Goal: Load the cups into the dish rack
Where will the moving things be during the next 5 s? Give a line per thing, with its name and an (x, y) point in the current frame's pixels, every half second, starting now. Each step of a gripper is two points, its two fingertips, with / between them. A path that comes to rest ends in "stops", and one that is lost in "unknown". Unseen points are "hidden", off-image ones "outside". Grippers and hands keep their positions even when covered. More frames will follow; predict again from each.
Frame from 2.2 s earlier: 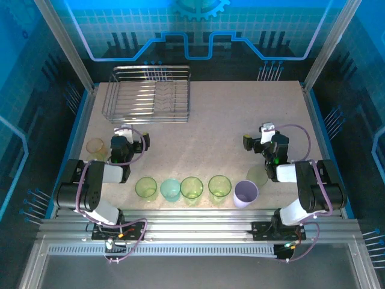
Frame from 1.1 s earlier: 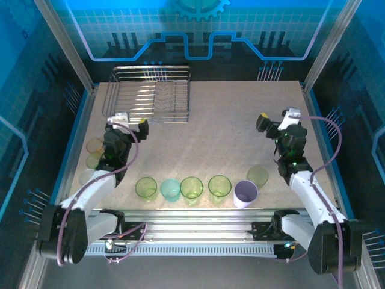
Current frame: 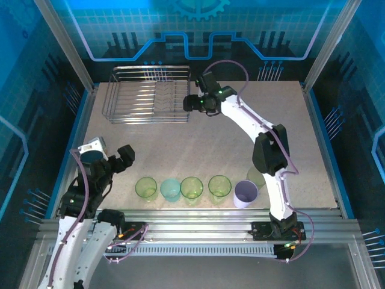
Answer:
metal wire dish rack: (149, 95) (149, 95) (149, 95) (151, 99) (169, 108) (189, 119) (201, 129) (201, 134) stops
robot's left gripper: (107, 156)/(128, 147) (112, 162)/(132, 152) (112, 162)/(132, 153) (112, 163)/(132, 154) (112, 163)/(132, 154) (118, 164)/(137, 155) (121, 162)/(140, 154) (121, 160)/(141, 154) (121, 160)/(140, 153) stops
robot's right gripper: (187, 106)/(202, 107) (184, 107)/(195, 107) (186, 106)/(191, 106) (192, 103)/(193, 103) (217, 112)/(217, 112) (239, 129)/(239, 130) (248, 141)/(248, 141) (242, 146)/(252, 147) (244, 133)/(259, 134) (227, 127)/(240, 124) (198, 169)/(205, 160)

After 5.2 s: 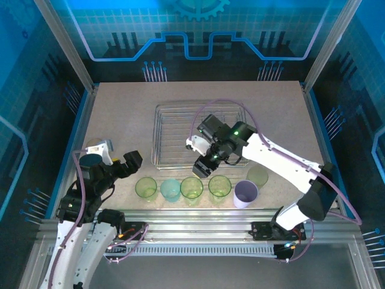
tall translucent green cup: (192, 190) (192, 191) (194, 192) (195, 189) (206, 169) (200, 145) (195, 136) (193, 132) (182, 122) (170, 118) (165, 122)
robot's left gripper: (119, 159)/(138, 153) (119, 159)/(138, 153) (119, 159)/(139, 153) (120, 159)/(139, 153) (135, 149)/(150, 146) (171, 138)/(177, 143) (178, 130)/(181, 136) (183, 132)/(184, 136) (173, 129)/(180, 129) (151, 120)/(166, 118) (153, 120)/(168, 122)
robot's right gripper: (197, 173)/(203, 164) (195, 185)/(200, 175) (197, 184)/(199, 180) (199, 178)/(199, 178) (211, 161)/(211, 161) (219, 133)/(219, 133) (213, 127)/(213, 127) (209, 123)/(209, 123) (212, 121)/(218, 116) (253, 126)/(264, 127) (252, 138)/(261, 139)

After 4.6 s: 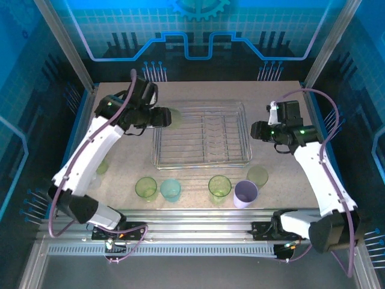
tall translucent green cup: (168, 118) (165, 123) (163, 122) (163, 122) (166, 125) stops
robot's left gripper: (151, 121)/(166, 120) (154, 122)/(168, 124) (150, 121)/(164, 122) (153, 119)/(166, 121) (155, 122)/(169, 123) (158, 124)/(171, 125) (158, 123)/(171, 124) (158, 121)/(177, 123) (153, 113)/(175, 115) (142, 127)/(165, 129) (151, 141)/(170, 142)
robot's right gripper: (254, 130)/(265, 132) (249, 140)/(258, 140) (248, 148)/(249, 148) (251, 152)/(251, 152) (252, 154)/(254, 154) (254, 152)/(263, 151) (258, 149)/(270, 148) (258, 150)/(273, 148) (256, 152)/(270, 151) (238, 160)/(250, 156) (226, 178)/(236, 172)

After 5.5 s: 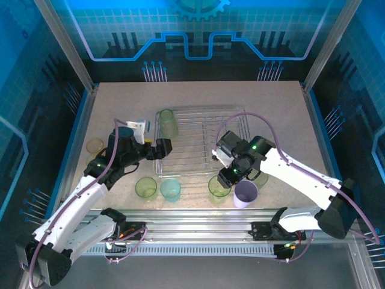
tall translucent green cup: (220, 189) (218, 188) (210, 185) (207, 163) (208, 132) (203, 133) (198, 134) (196, 133) (187, 125) (174, 136) (167, 140)
robot's left gripper: (152, 141)/(170, 142) (152, 142)/(170, 142) (152, 142)/(169, 144) (166, 139)/(176, 148) (178, 134)/(181, 141) (184, 134)/(184, 141) (187, 134)/(187, 141) (188, 135)/(187, 139) (178, 130)/(185, 130) (158, 139)/(172, 137) (153, 139)/(168, 140)
robot's right gripper: (224, 183)/(231, 177) (224, 181)/(227, 179) (217, 176)/(217, 176) (232, 146)/(232, 146) (229, 129)/(229, 129) (224, 129)/(224, 129) (217, 131)/(217, 131) (215, 130)/(215, 130) (222, 130)/(228, 130) (240, 138)/(249, 139) (242, 140)/(251, 141)

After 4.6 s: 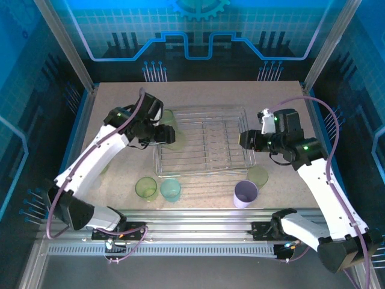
lavender plastic cup: (245, 194) (245, 194) (245, 194) (245, 194) (245, 194) (245, 194) (245, 194) (245, 194) (245, 194) (245, 194) (236, 184)
robot's left gripper: (156, 140)/(171, 139) (154, 139)/(169, 141) (157, 139)/(171, 141) (159, 138)/(172, 142) (157, 137)/(172, 140) (152, 135)/(173, 140) (147, 130)/(170, 132) (146, 143)/(168, 143) (150, 139)/(171, 139) (150, 140)/(171, 141) (148, 142)/(169, 143)
robot's right gripper: (241, 138)/(250, 139) (242, 141)/(251, 141) (243, 140)/(253, 141) (245, 140)/(255, 140) (247, 142)/(256, 143) (244, 147)/(255, 148) (244, 162)/(255, 163) (255, 186)/(267, 188) (253, 193)/(263, 194) (254, 190)/(258, 191) (254, 192)/(254, 192)

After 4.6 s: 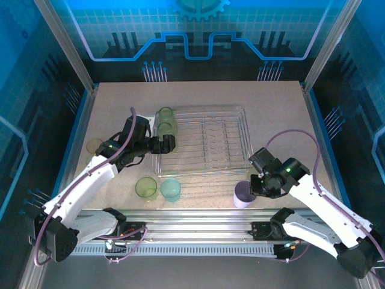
lavender plastic cup: (245, 194) (235, 183) (224, 172) (220, 133) (208, 133) (197, 139) (194, 139) (194, 140) (186, 143) (176, 157) (170, 161)
robot's left gripper: (150, 140)/(171, 141) (148, 142)/(169, 143) (149, 138)/(169, 140) (170, 138)/(181, 146) (182, 135)/(186, 143) (185, 135)/(185, 143) (189, 136)/(188, 141) (188, 138)/(190, 140) (174, 140)/(186, 140) (164, 154)/(179, 156) (160, 156)/(174, 159)
robot's right gripper: (254, 190)/(258, 191) (254, 191)/(255, 191) (241, 174)/(241, 174) (243, 136)/(243, 136) (230, 131)/(230, 131) (217, 137)/(217, 137) (213, 135)/(213, 135) (215, 134)/(219, 133) (250, 139)/(258, 142) (252, 139)/(261, 143) (253, 140)/(262, 145)

